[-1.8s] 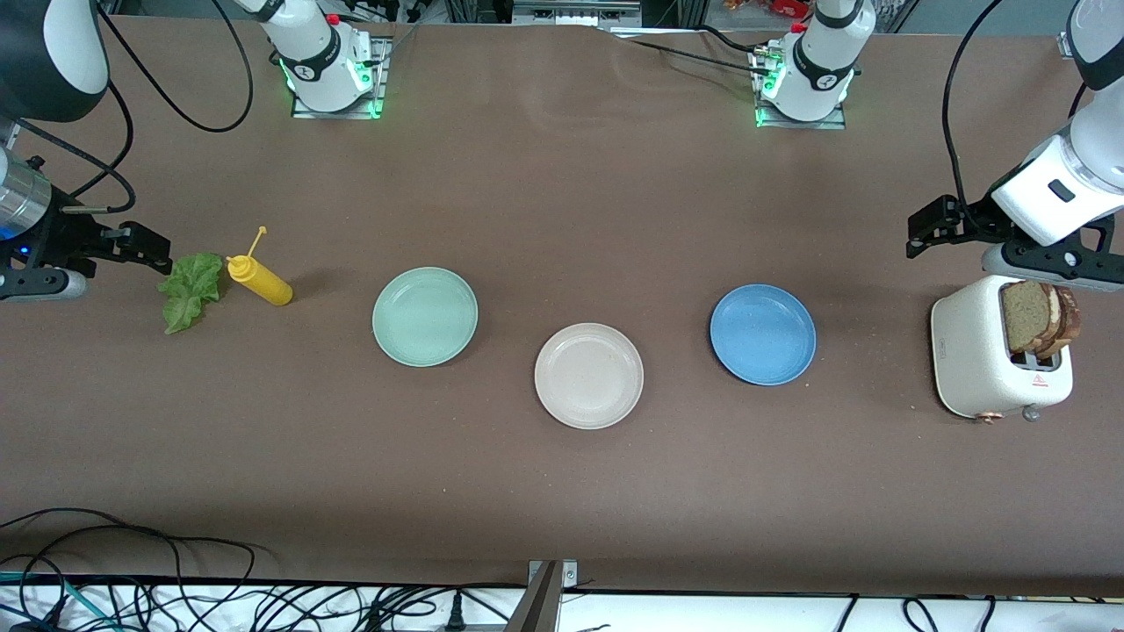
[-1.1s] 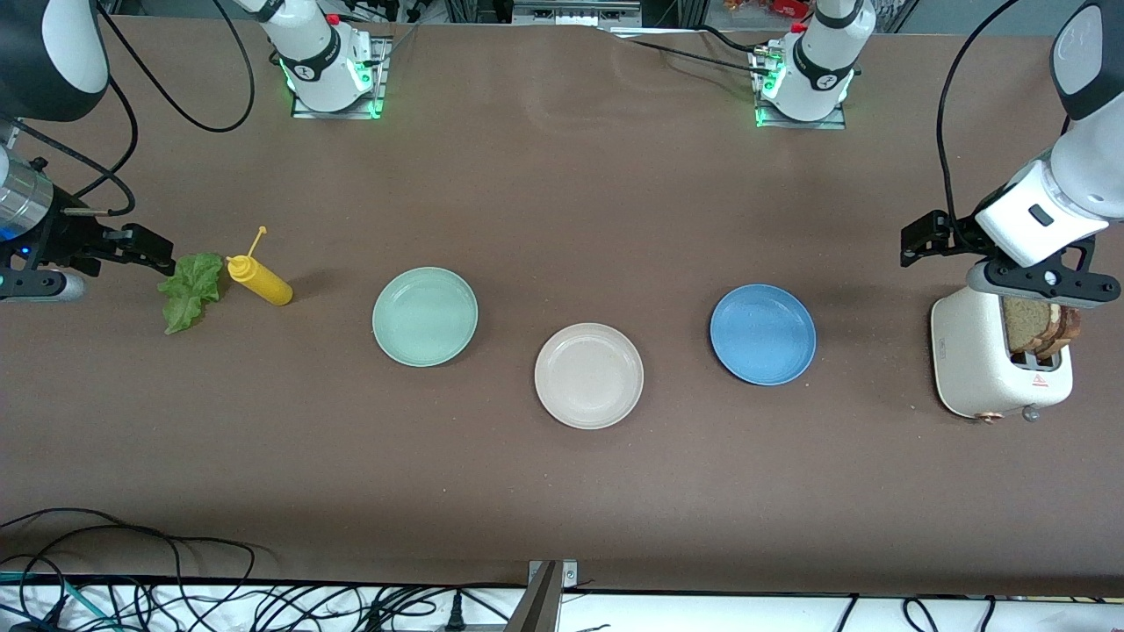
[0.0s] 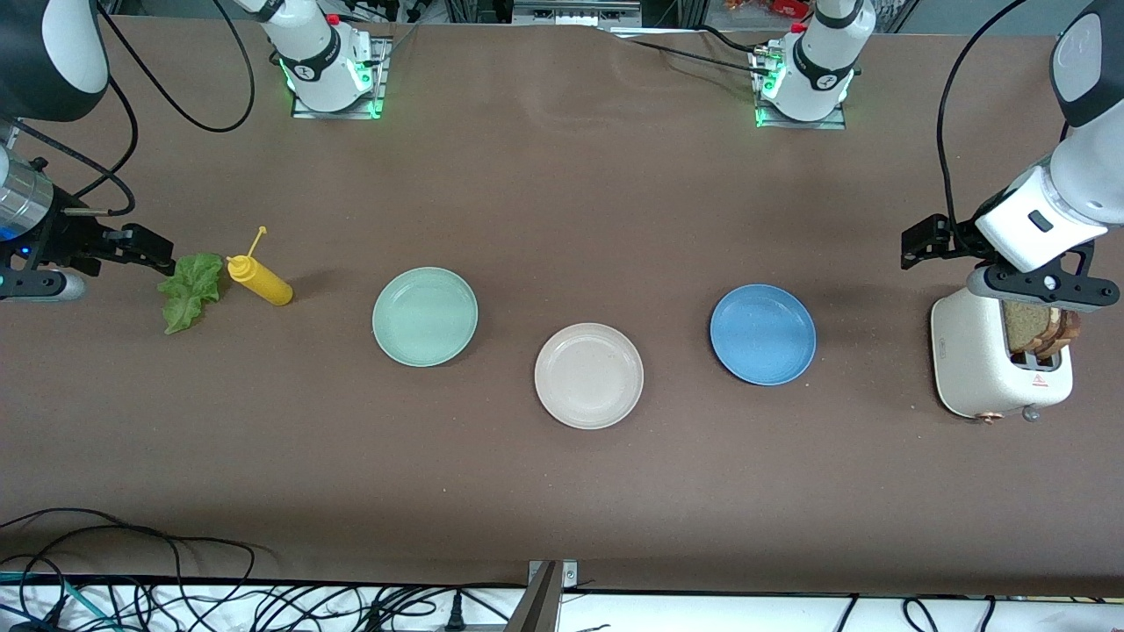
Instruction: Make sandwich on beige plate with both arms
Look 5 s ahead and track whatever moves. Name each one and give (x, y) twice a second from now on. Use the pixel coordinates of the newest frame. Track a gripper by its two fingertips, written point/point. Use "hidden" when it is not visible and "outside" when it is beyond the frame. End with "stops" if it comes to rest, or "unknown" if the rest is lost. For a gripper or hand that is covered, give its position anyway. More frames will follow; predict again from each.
robot's left gripper: (905, 262)/(973, 273) (906, 262)/(973, 273) (906, 262)/(973, 273) (906, 262)/(973, 273) (906, 262)/(973, 273) (905, 262)/(973, 273) (905, 262)/(973, 273) (905, 262)/(973, 273) (906, 262)/(974, 273) (911, 263)/(978, 273) (949, 276)/(1013, 289)

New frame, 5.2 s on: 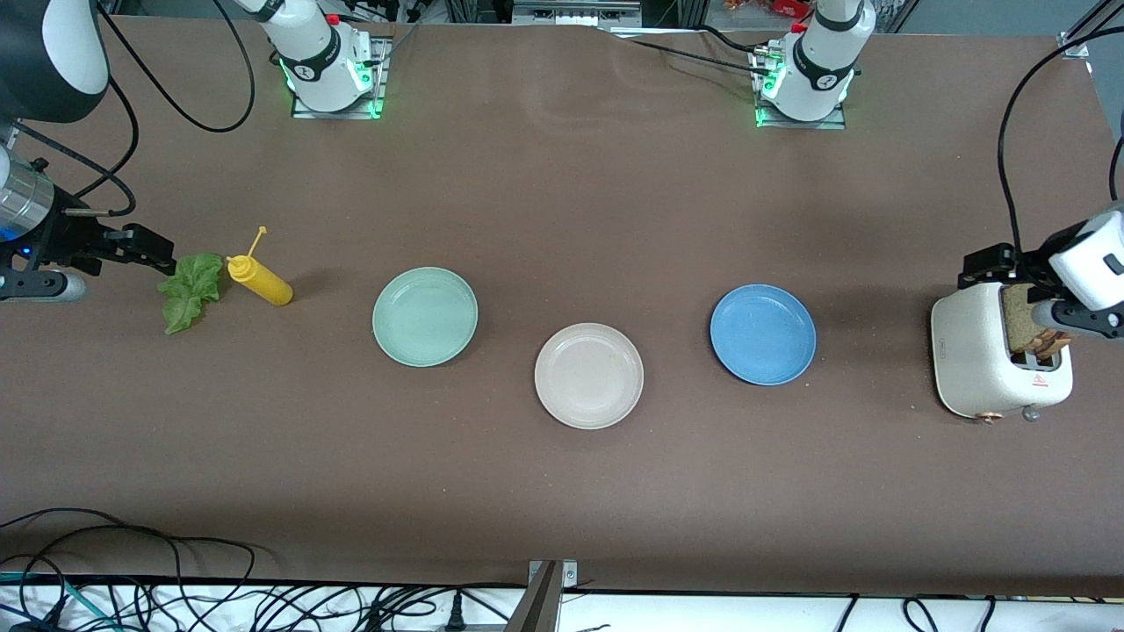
brown bread slice: (1026, 320) (1026, 320) (1026, 320) (1026, 320) (1026, 320) (1026, 320) (1026, 320) (1025, 320) (1023, 320) (1021, 320) (1001, 325)
brown bread slice: (1048, 321) (1048, 321) (1048, 321) (1048, 321) (1048, 321) (1048, 321) (1048, 321) (1048, 321) (1046, 321) (1044, 320) (1019, 318)
robot's left gripper: (963, 283)/(1027, 296) (997, 302)/(1057, 319) (1000, 305)/(1051, 326) (1002, 306)/(1054, 327) (1010, 309)/(1063, 329) (1011, 314)/(1065, 325) (1008, 315)/(1061, 325) (1005, 315)/(1055, 324) (1019, 316)/(1036, 319) (1024, 317)/(1032, 318) (1002, 326)/(1007, 327)

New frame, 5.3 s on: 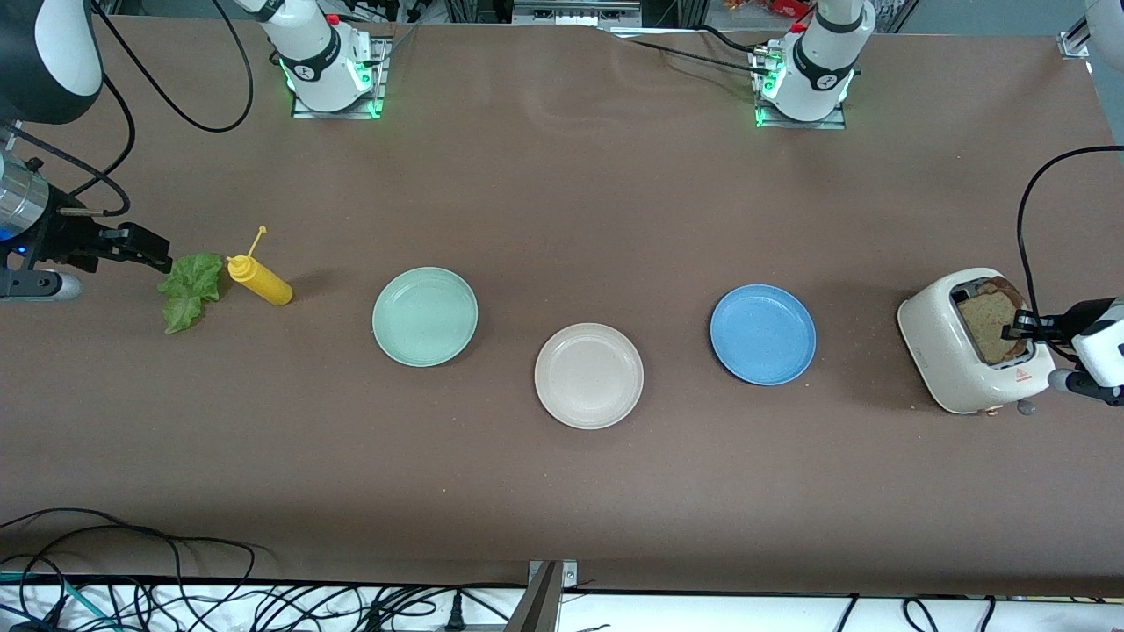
brown bread slice: (989, 328) (999, 325) (965, 332) (931, 338) (849, 336) (745, 330) (640, 324) (587, 330) (583, 339) (585, 348) (585, 357)
robot's left gripper: (1005, 332)/(1010, 333) (1011, 331)/(1017, 332) (1023, 337)/(1029, 339) (977, 338)/(982, 340) (835, 320)/(839, 322) (705, 301)/(708, 303) (640, 323)/(643, 324) (600, 333)/(603, 333) (598, 342)/(601, 343) (597, 350)/(609, 355) (607, 362)/(631, 373)
robot's right gripper: (97, 266)/(165, 267) (97, 266)/(165, 267) (97, 266)/(165, 267) (97, 266)/(165, 267) (85, 264)/(153, 267) (77, 267)/(143, 272) (78, 268)/(142, 275) (63, 264)/(122, 276) (103, 271)/(156, 282) (141, 275)/(188, 286) (162, 272)/(206, 284)

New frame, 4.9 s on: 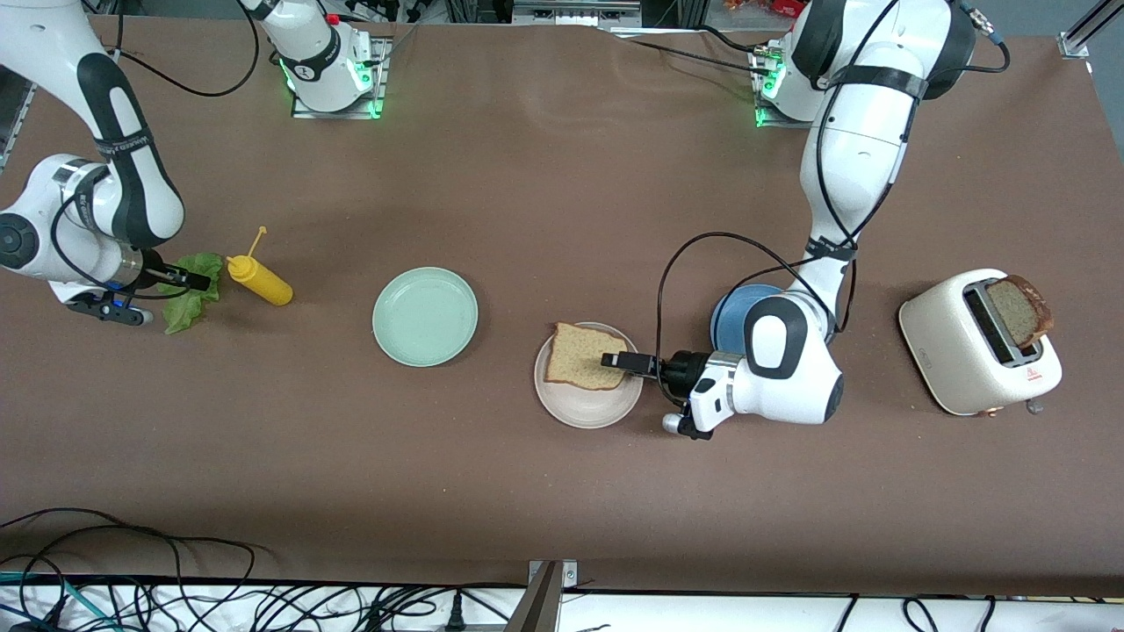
green lettuce leaf: (190, 290) (190, 290) (183, 290) (160, 290) (117, 274) (235, 287) (378, 316) (492, 344) (546, 352) (588, 359) (587, 361)
robot's left gripper: (602, 358)/(627, 367) (629, 375)/(651, 393) (676, 378)/(711, 397) (764, 376)/(810, 395) (846, 370)/(899, 383) (874, 364)/(928, 374) (897, 355)/(954, 364) (944, 339)/(1005, 345) (997, 324)/(1067, 326) stops
robot's right gripper: (160, 270)/(204, 282) (171, 275)/(211, 286) (188, 281)/(200, 284) (172, 280)/(175, 280) (127, 258)/(130, 259) (241, 273)/(244, 275) (404, 323)/(405, 325) (520, 350)/(520, 352) (589, 357)/(589, 359) (601, 363)/(600, 365) (586, 362)/(585, 388)

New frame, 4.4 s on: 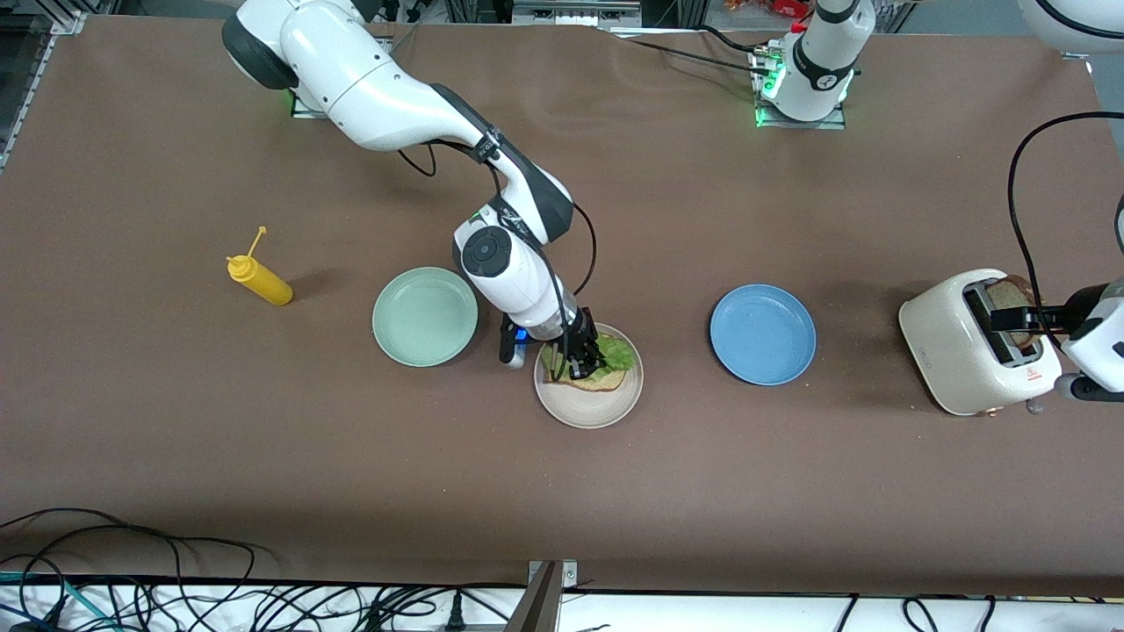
robot's left gripper: (995, 323)/(1065, 325) (997, 323)/(1068, 325) (1009, 315)/(1077, 313) (1016, 316)/(1081, 311) (1022, 321)/(1082, 314) (1009, 310)/(1062, 301) (1013, 311)/(1032, 308) (1008, 312)/(1016, 311) (1012, 312)/(1017, 312) (1023, 315)/(1029, 316) (1032, 318)/(1037, 320)
robot's right gripper: (601, 362)/(601, 364) (587, 367)/(587, 383) (583, 349)/(581, 395) (510, 340)/(521, 391) (403, 318)/(433, 365) (278, 293)/(334, 316) (172, 298)/(231, 281) (155, 314)/(186, 272) (191, 292)/(204, 244) (223, 291)/(231, 244) (243, 294)/(250, 249)

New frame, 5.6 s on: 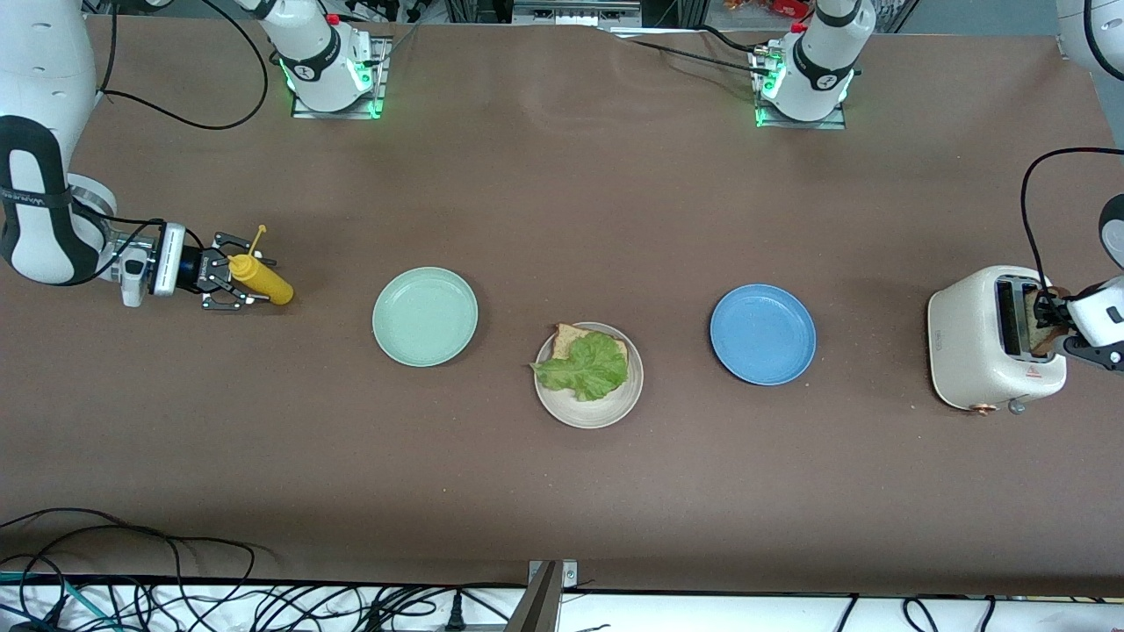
brown bread slice: (1043, 321) (1061, 321) (1078, 320) (1094, 320) (1084, 321) (1060, 325) (1022, 323) (988, 323) (975, 323) (892, 320) (817, 311)
yellow mustard bottle: (262, 279) (301, 300) (341, 320) (384, 339) (451, 334) (478, 324) (476, 333) (449, 340) (360, 349) (282, 337) (248, 318)
robot's left gripper: (1040, 323)/(1046, 325) (1060, 322)/(1066, 324) (1089, 317)/(1096, 319) (1110, 311)/(1116, 313) (1094, 312)/(1100, 314) (1067, 317)/(1073, 318) (1021, 317)/(1026, 317) (1001, 317)/(1006, 316) (991, 318)/(996, 317) (904, 316)/(908, 315) (767, 305)/(770, 305)
robot's right gripper: (270, 297)/(275, 262) (287, 310)/(289, 295) (314, 330)/(314, 327) (380, 339)/(381, 337) (432, 337)/(434, 334) (471, 332)/(472, 330) (470, 339)/(470, 338) (444, 349)/(444, 347) (334, 361)/(335, 358) (277, 344)/(278, 342) (256, 304)/(257, 302)

